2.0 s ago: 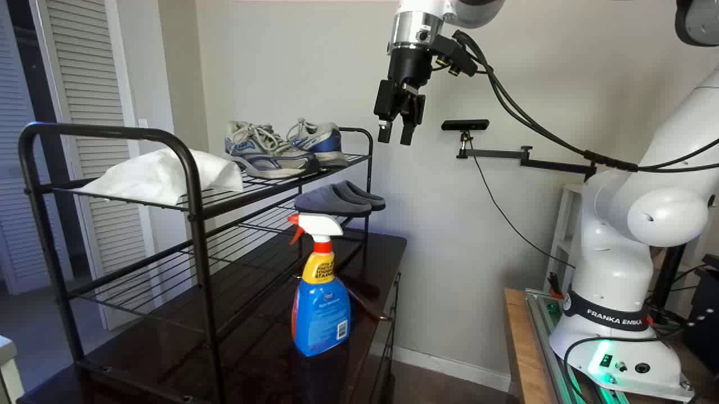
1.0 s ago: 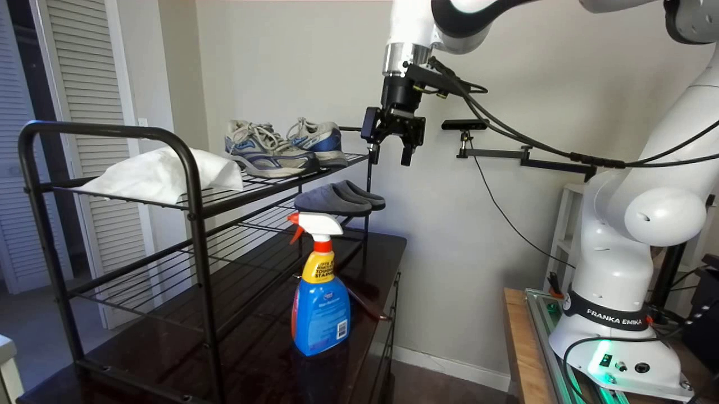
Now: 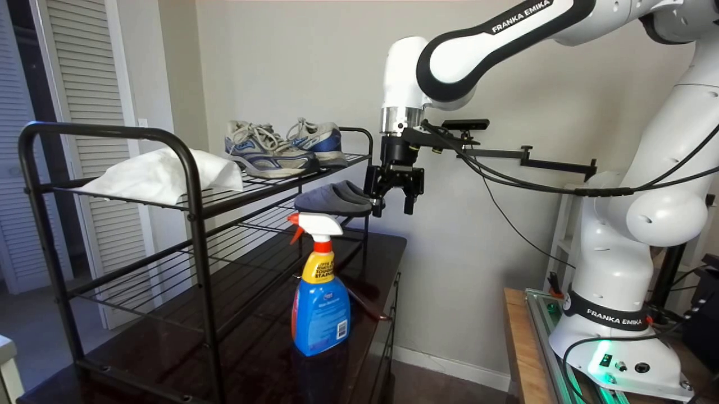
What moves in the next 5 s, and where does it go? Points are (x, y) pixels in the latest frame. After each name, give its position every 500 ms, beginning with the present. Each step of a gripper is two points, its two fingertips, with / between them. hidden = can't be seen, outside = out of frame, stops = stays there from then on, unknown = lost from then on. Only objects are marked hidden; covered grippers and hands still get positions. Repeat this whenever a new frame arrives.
dark wooden clothes hanger: (346, 283) (346, 283) (346, 283) (346, 283) (346, 283) (346, 283) (346, 283) (344, 284) (356, 287) (372, 291) (377, 292)
gripper: (407, 215)/(378, 217) (402, 260)/(375, 266) (398, 291)/(372, 298) (394, 288)/(367, 296) (391, 288)/(364, 296) (379, 291)/(353, 301) (367, 301)/(350, 308) (360, 301)/(352, 304) (369, 303)/(361, 304) (397, 313)/(388, 315) (385, 289)/(376, 289)

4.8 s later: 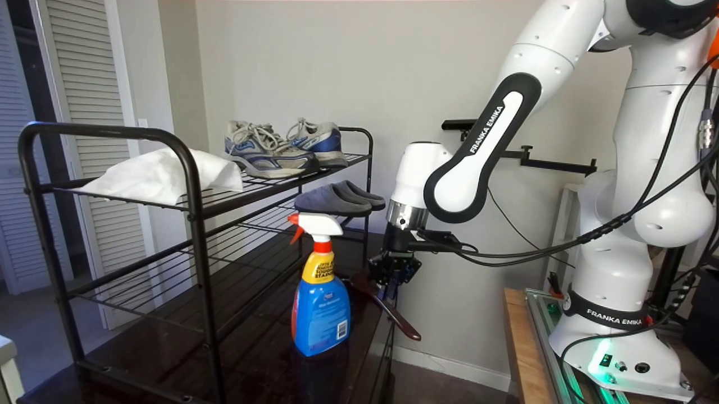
gripper: (391, 300)/(382, 300) (387, 283)/(378, 283) (405, 285)/(387, 288) (410, 283)/(381, 286) (415, 292)/(384, 298) (425, 308)/(392, 316) (433, 313)/(402, 324) (432, 316)/(401, 326) (423, 319)/(391, 327) (415, 329)/(397, 333) (407, 333)/(404, 333)

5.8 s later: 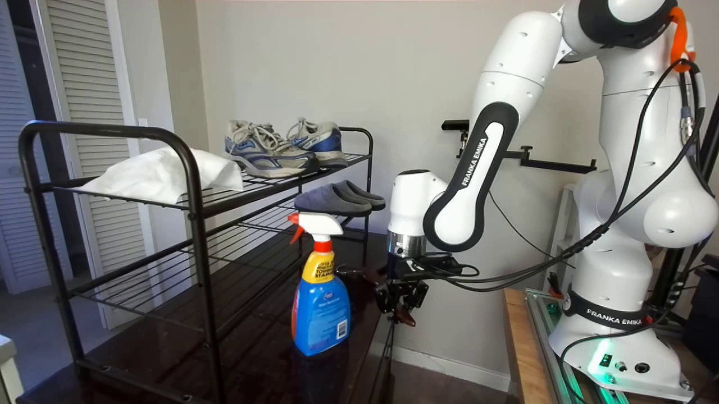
dark wooden clothes hanger: (377, 285) (377, 288) (377, 288) (382, 287) (386, 284) (386, 274) (390, 265) (406, 264) (425, 259) (441, 265) (450, 275)
gripper: (400, 323)/(394, 324) (412, 319)/(389, 325) (416, 313)/(384, 319) (408, 319)/(393, 321) (406, 320)/(395, 320) (401, 301)/(391, 300) (389, 280)/(379, 278) (417, 267)/(407, 267) (442, 229)/(431, 228) (457, 208)/(447, 207) (461, 213)/(451, 212)

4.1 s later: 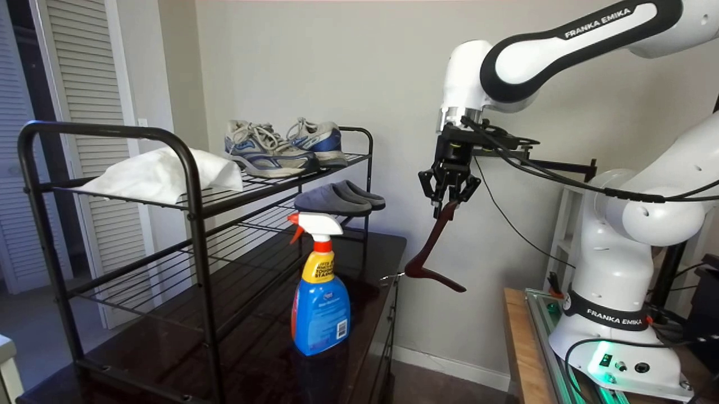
dark wooden clothes hanger: (430, 257) (444, 268) (444, 276) (421, 278) (402, 281) (396, 285) (393, 288) (388, 282) (393, 264) (388, 253) (379, 247)
gripper: (447, 220)/(437, 219) (459, 208)/(448, 207) (459, 216)/(450, 216) (439, 214)/(431, 214) (423, 203)/(415, 199) (417, 197)/(411, 190) (418, 206)/(412, 201) (425, 194)/(420, 185) (438, 182)/(435, 172) (437, 182)/(433, 171) (435, 186)/(430, 176)

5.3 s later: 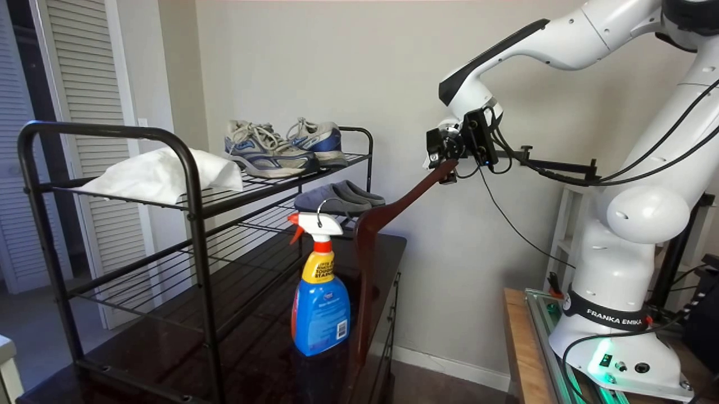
dark wooden clothes hanger: (379, 244) (385, 227) (390, 211) (380, 202) (349, 209) (335, 217) (323, 224) (318, 232) (310, 251) (297, 267) (294, 270)
gripper: (440, 182)/(436, 172) (467, 155)/(465, 142) (460, 143)/(459, 129) (449, 148)/(447, 135) (428, 162)/(426, 150) (418, 166)/(416, 154) (407, 171)/(404, 158) (406, 175)/(401, 161) (418, 188)/(401, 153) (430, 209)/(412, 183) (449, 209)/(438, 196)

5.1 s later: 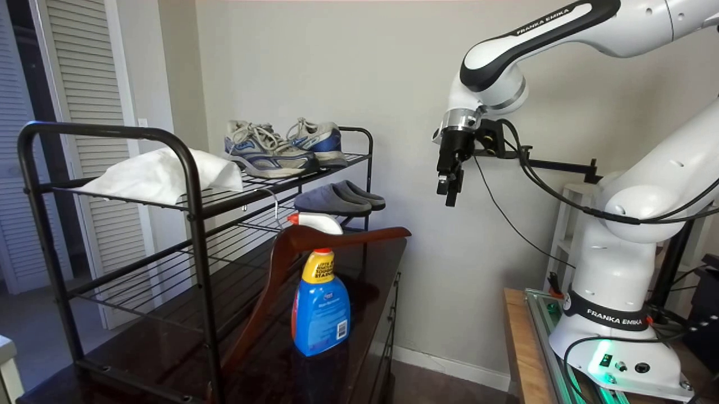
gripper: (450, 207)/(442, 197) (450, 206)/(444, 196) (446, 212)/(456, 202) (444, 214)/(463, 205) (420, 210)/(445, 208) (392, 200)/(421, 204) (386, 206)/(413, 210) (370, 203)/(387, 209) (346, 208)/(349, 215) (331, 219)/(330, 230) (315, 218)/(312, 229)

